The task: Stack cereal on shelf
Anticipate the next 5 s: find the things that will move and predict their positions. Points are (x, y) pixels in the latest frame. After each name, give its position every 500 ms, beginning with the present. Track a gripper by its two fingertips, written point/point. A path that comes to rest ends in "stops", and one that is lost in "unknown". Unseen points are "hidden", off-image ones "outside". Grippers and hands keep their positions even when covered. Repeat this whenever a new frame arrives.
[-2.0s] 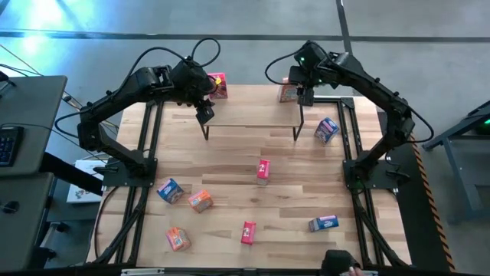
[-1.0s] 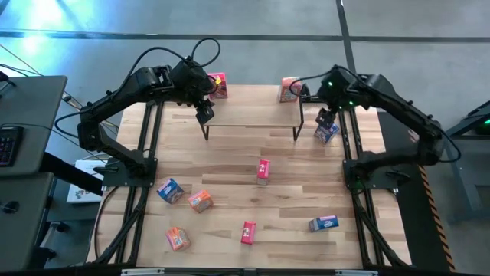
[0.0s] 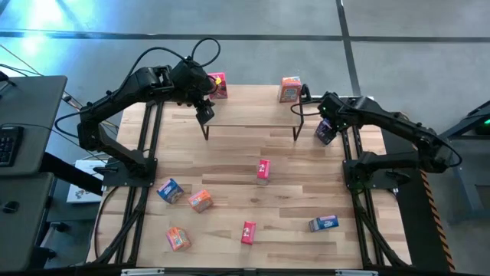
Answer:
blue cereal box: (327, 130) (327, 130) (326, 130) (326, 130) (326, 131) (326, 133) (322, 138) (320, 146) (318, 153) (308, 159) (293, 149)
robot's left gripper: (208, 94)/(213, 103) (208, 94)/(213, 103) (208, 94)/(213, 103) (208, 94)/(213, 103) (208, 94)/(213, 103) (208, 94)/(213, 103) (208, 94)/(214, 103) (209, 95)/(216, 108) (211, 92)/(219, 105) (220, 95)/(227, 108) (234, 104)/(239, 119)
robot's right gripper: (327, 132)/(335, 124) (327, 130)/(336, 122) (328, 130)/(336, 123) (327, 132)/(335, 125) (328, 132)/(334, 126) (328, 134)/(333, 130) (326, 139)/(330, 134) (326, 145)/(331, 139) (323, 155)/(327, 150) (313, 160)/(316, 154) (301, 149)/(303, 142)

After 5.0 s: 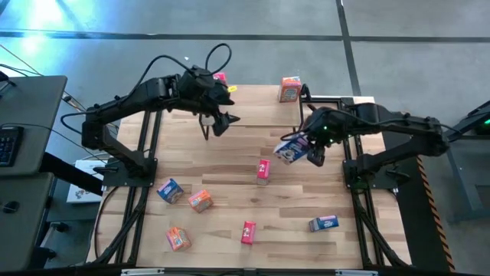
blue cereal box: (293, 149) (283, 144) (274, 143) (270, 143) (268, 143) (266, 143) (266, 142) (266, 141) (265, 140) (264, 137) (263, 130)
robot's left gripper: (234, 104)/(239, 119) (252, 114)/(255, 130) (258, 127)/(259, 144) (261, 129)/(263, 145) (264, 125)/(267, 142) (263, 126)/(266, 143) (264, 129)/(266, 141) (264, 130)/(265, 139) (264, 130)/(265, 140) (263, 128)/(264, 138) (260, 115)/(262, 125)
robot's right gripper: (301, 149)/(303, 142) (291, 144)/(292, 136) (281, 144)/(281, 136) (277, 144)/(276, 136) (274, 145)/(273, 137) (272, 146)/(271, 137) (272, 145)/(271, 136) (272, 144)/(272, 135) (275, 147)/(274, 133) (287, 146)/(286, 130) (305, 141)/(303, 124)

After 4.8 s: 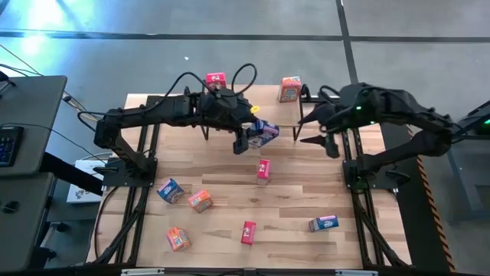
blue cereal box: (262, 133) (264, 126) (266, 118) (265, 110) (256, 97) (256, 94) stops
robot's left gripper: (261, 122)/(262, 132) (261, 108)/(263, 118) (264, 106)/(266, 115) (261, 99)/(263, 107) (252, 87)/(253, 95) (252, 83)/(254, 91) (251, 80)/(254, 88) (249, 78)/(252, 85) (251, 80)/(254, 87) stops
robot's right gripper: (301, 141)/(299, 124) (310, 145)/(309, 129) (313, 147)/(311, 132) (309, 142)/(310, 127) stops

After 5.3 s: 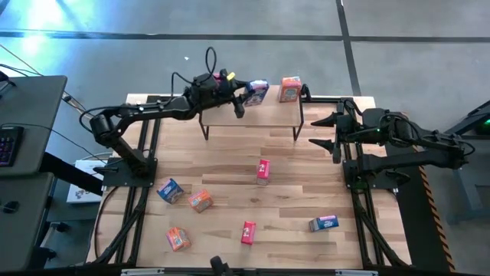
robot's left gripper: (251, 84)/(255, 91) (249, 86)/(253, 93) (248, 87)/(253, 94) (249, 87)/(254, 94) (249, 89)/(254, 97) (248, 88)/(255, 97) (245, 86)/(252, 95) (254, 100)/(260, 111) (260, 106)/(266, 117) (256, 102)/(263, 112) (254, 99)/(261, 109)

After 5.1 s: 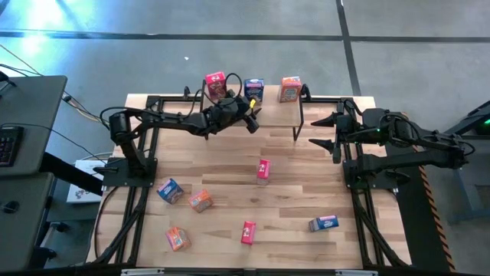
robot's left gripper: (254, 99)/(261, 108) (255, 100)/(262, 109) (255, 108)/(262, 118) (254, 120)/(262, 129) (257, 133)/(265, 141) (261, 148)/(270, 155) (261, 158)/(270, 164) (256, 164)/(268, 170) (259, 167)/(270, 174) stops

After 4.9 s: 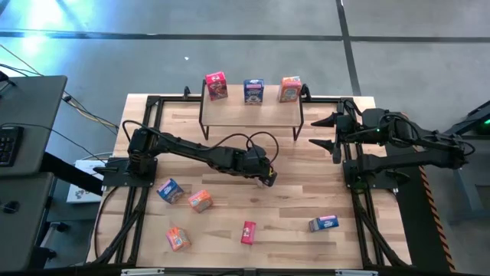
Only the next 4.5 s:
pink cereal box: (263, 174) (253, 157) (242, 140) (231, 120) (219, 97) stops
robot's left gripper: (261, 167)/(268, 171) (260, 162)/(266, 167) (245, 140)/(249, 146) (226, 109)/(229, 116) (218, 93)/(220, 101) stops

